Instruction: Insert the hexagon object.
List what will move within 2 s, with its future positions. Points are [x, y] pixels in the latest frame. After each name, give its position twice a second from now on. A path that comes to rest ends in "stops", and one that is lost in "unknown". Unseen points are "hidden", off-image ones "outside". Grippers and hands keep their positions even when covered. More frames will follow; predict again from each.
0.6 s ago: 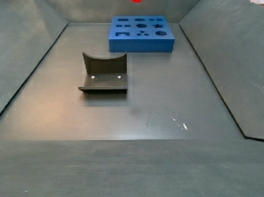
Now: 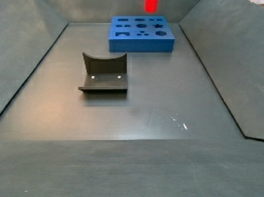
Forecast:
red hexagonal peg: [151, 6] [161, 11] [167, 16] [167, 17] [164, 17]

